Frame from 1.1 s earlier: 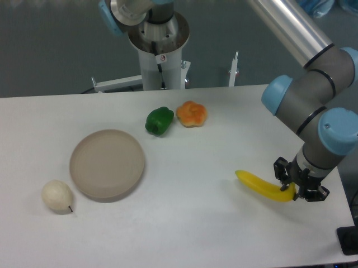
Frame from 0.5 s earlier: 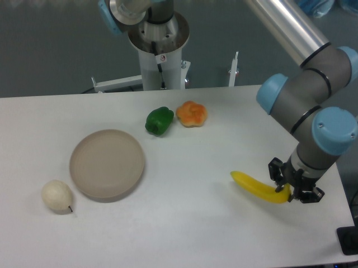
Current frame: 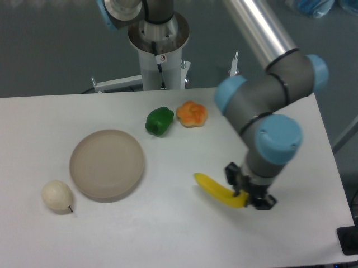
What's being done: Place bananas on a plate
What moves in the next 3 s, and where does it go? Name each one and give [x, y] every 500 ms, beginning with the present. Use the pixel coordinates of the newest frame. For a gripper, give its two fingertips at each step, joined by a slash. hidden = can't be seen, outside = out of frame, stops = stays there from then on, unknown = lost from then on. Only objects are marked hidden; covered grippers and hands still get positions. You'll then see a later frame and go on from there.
yellow banana: [220, 192] [145, 174] [120, 168] [105, 170] [100, 169] stops
gripper: [242, 198]/[242, 198] [159, 182]/[158, 181] [120, 167]/[119, 166] [112, 181]/[107, 172] [122, 192]/[106, 166] [228, 197]/[203, 176] [280, 207]/[253, 186]

